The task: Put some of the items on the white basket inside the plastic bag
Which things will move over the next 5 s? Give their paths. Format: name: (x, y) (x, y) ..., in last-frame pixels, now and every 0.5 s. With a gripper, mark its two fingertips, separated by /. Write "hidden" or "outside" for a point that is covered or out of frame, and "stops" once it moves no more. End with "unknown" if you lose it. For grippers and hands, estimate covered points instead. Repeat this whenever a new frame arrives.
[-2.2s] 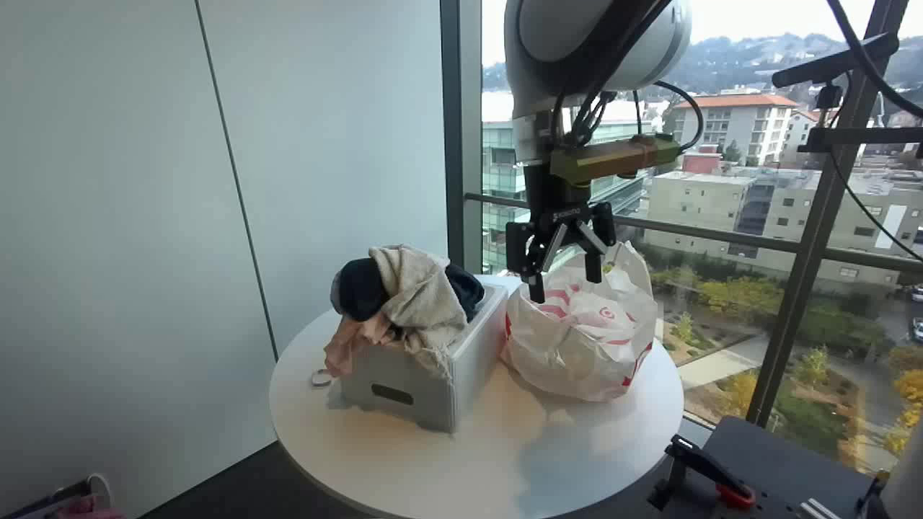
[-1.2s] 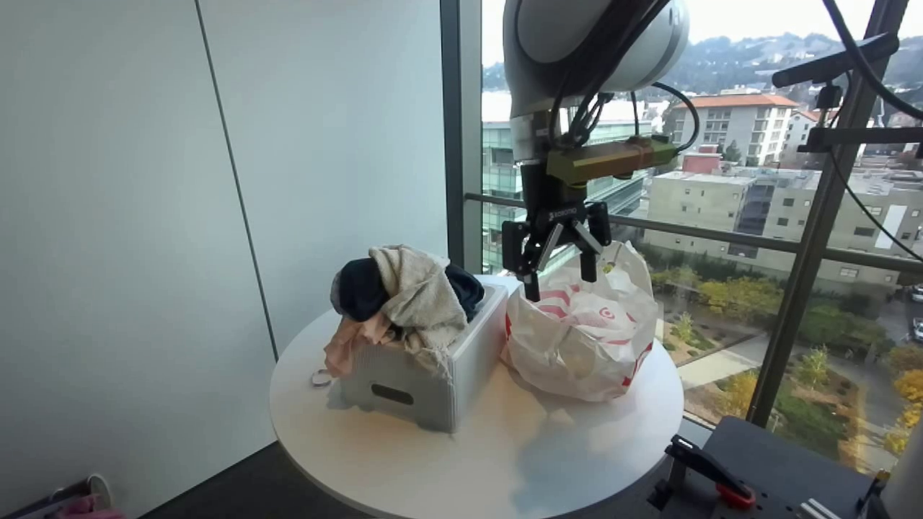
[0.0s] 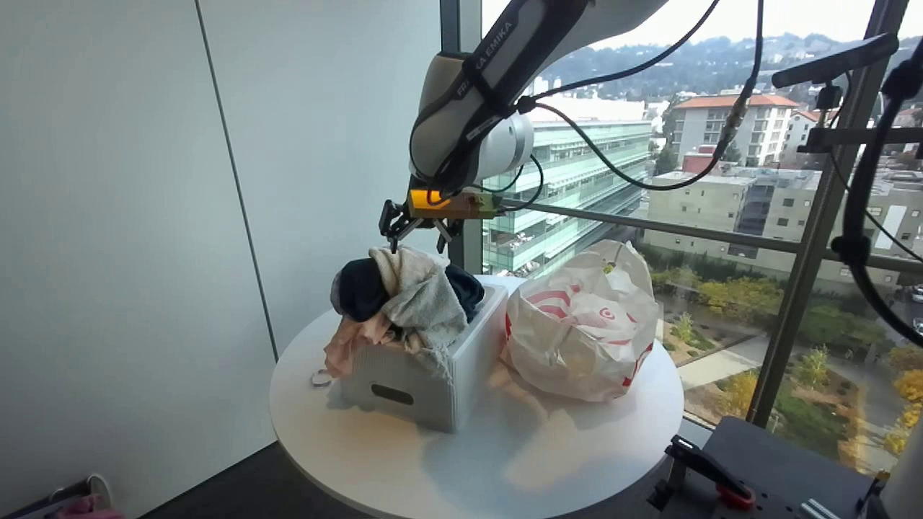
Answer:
light grey cloth: (420, 301) (422, 306) (423, 312) (429, 304) (448, 275) (467, 245) (506, 237) (556, 240) (605, 243) (603, 265) (583, 294)
gripper: (438, 250)/(395, 251) (442, 266)/(400, 269) (439, 282)/(404, 287) (429, 286)/(417, 287) (425, 262)/(421, 262) (463, 197)/(458, 197) (552, 161)/(547, 160) (640, 129)/(635, 128) (637, 156)/(632, 155) (603, 191)/(598, 191) (581, 245)/(577, 244)

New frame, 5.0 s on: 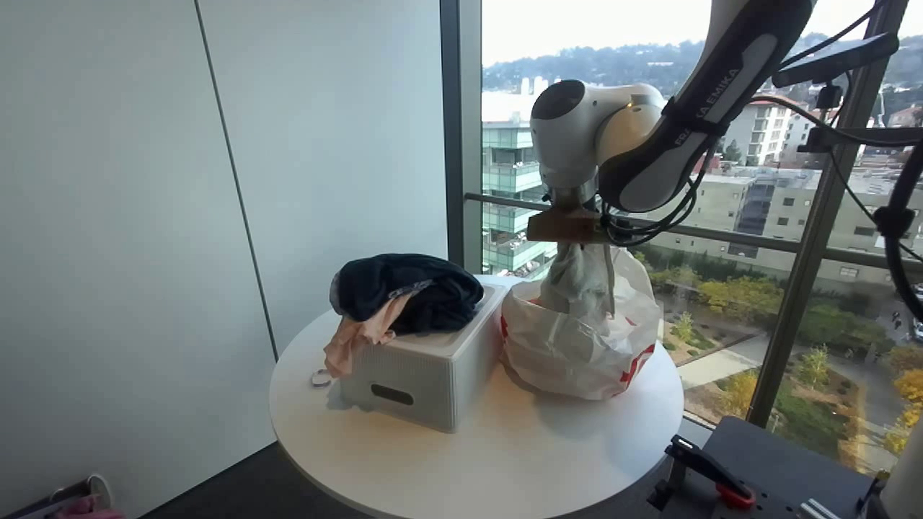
light grey cloth: (583, 294) (577, 320) (583, 327) (590, 332) (589, 340) (585, 356) stops
white and red plastic bag: (580, 333) (578, 338) (583, 344) (587, 351) (590, 361) (589, 368) stops
gripper: (581, 245)/(577, 244) (571, 287)/(567, 287) (565, 302)/(561, 301) (598, 294)/(594, 294) (593, 309)/(589, 309) (582, 339)/(578, 339) (589, 328)/(565, 328) (582, 271)/(539, 272) (517, 247)/(475, 247) (474, 232)/(432, 236) (442, 244)/(402, 245)

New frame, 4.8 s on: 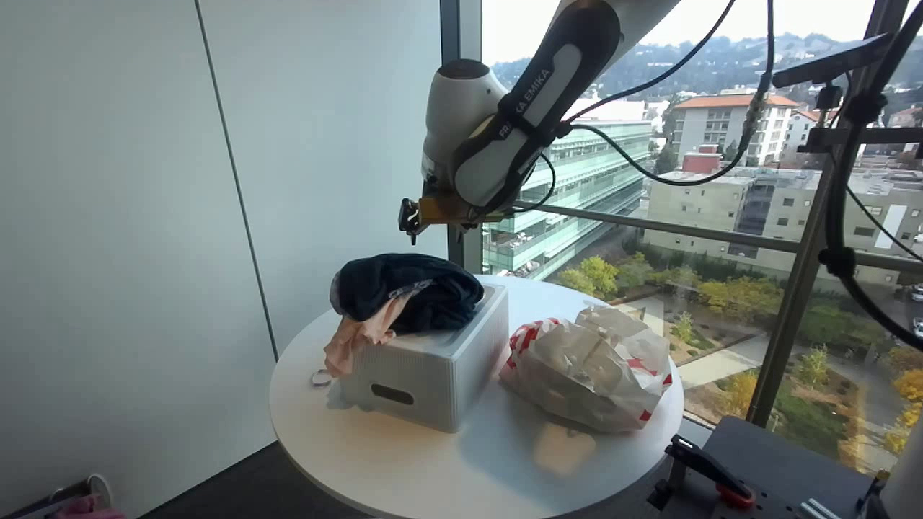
dark navy garment: (410, 293) (410, 293) (410, 293) (410, 294) (410, 295) (410, 295) (413, 289) (430, 274) (459, 258) (450, 277) (448, 284)
gripper: (456, 239)/(415, 242) (446, 243)/(407, 245) (456, 244)/(421, 251) (447, 258)/(413, 265) (441, 270)/(406, 274) (432, 276)/(416, 277) (431, 257)/(424, 257) (455, 216)/(447, 216) (479, 186)/(471, 186) (458, 222)/(450, 222) (444, 241)/(432, 243)

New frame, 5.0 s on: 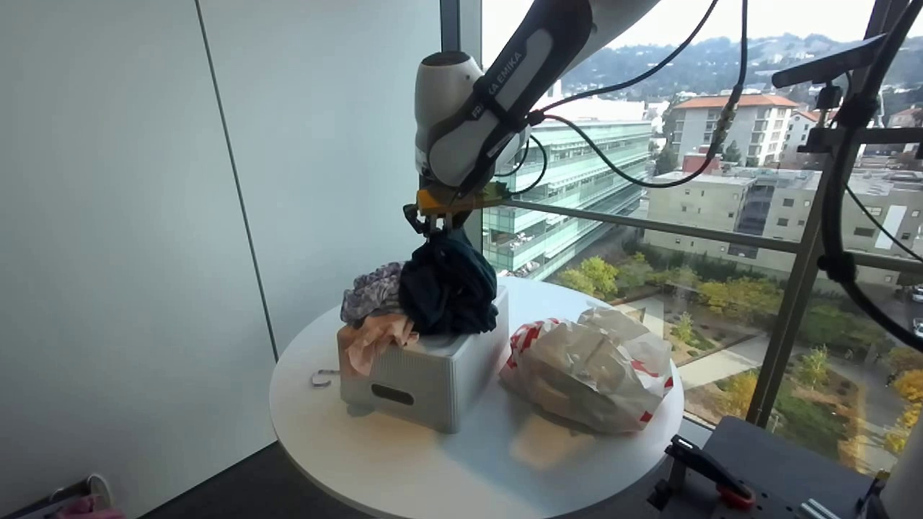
dark navy garment: (448, 284) (453, 284) (456, 288) (457, 291) (458, 291) (459, 292) (461, 292) (463, 287) (468, 270) (473, 254) (489, 231)
gripper: (444, 241)/(432, 243) (465, 200)/(430, 208) (490, 217)/(449, 231) (496, 261)/(456, 272) (464, 258)/(420, 265) (454, 266)/(412, 273) (452, 268)/(423, 274) (446, 272)/(441, 273) (442, 251)/(438, 251) (467, 187)/(462, 187) (524, 117)/(519, 116)

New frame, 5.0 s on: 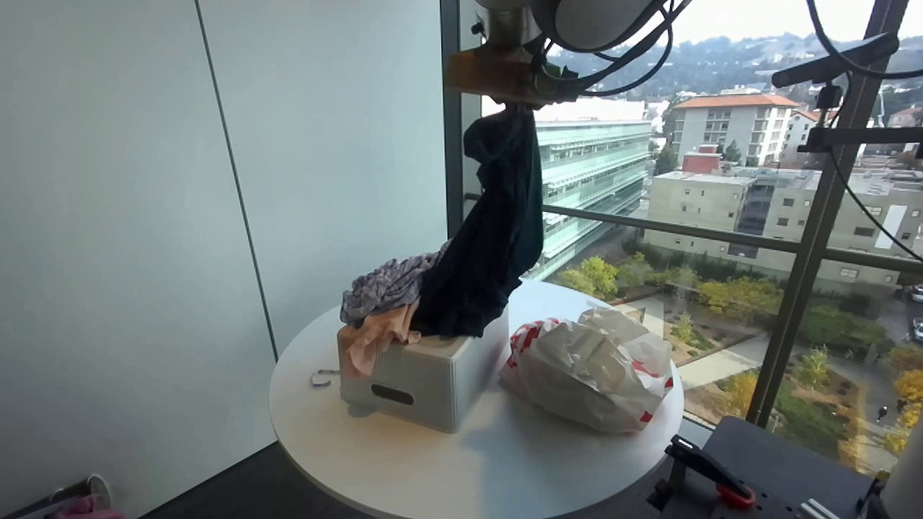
dark navy garment: (489, 231) (606, 215) (617, 235) (634, 245) (651, 255) (641, 274) (614, 298) (587, 323) (598, 339) (605, 350) (605, 357)
gripper: (524, 117)/(519, 116) (605, 66)/(599, 65) (628, 68)/(622, 67) (684, 59)/(678, 57) (662, 105)/(657, 104) (586, 128)/(581, 127) (543, 169)/(539, 167) (550, 231)/(546, 229) (584, 286)/(580, 284) (611, 309)/(607, 308) (598, 326)/(594, 325)

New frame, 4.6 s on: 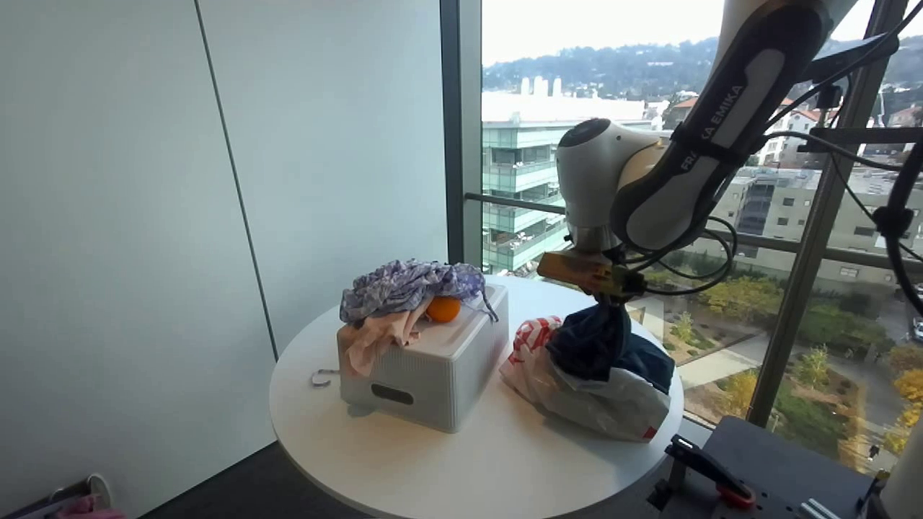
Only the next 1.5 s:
dark navy garment: (606, 352) (604, 358) (603, 365) (601, 371)
gripper: (611, 311)/(607, 310) (596, 334)/(592, 333) (594, 372)/(590, 370) (592, 361)/(572, 354)

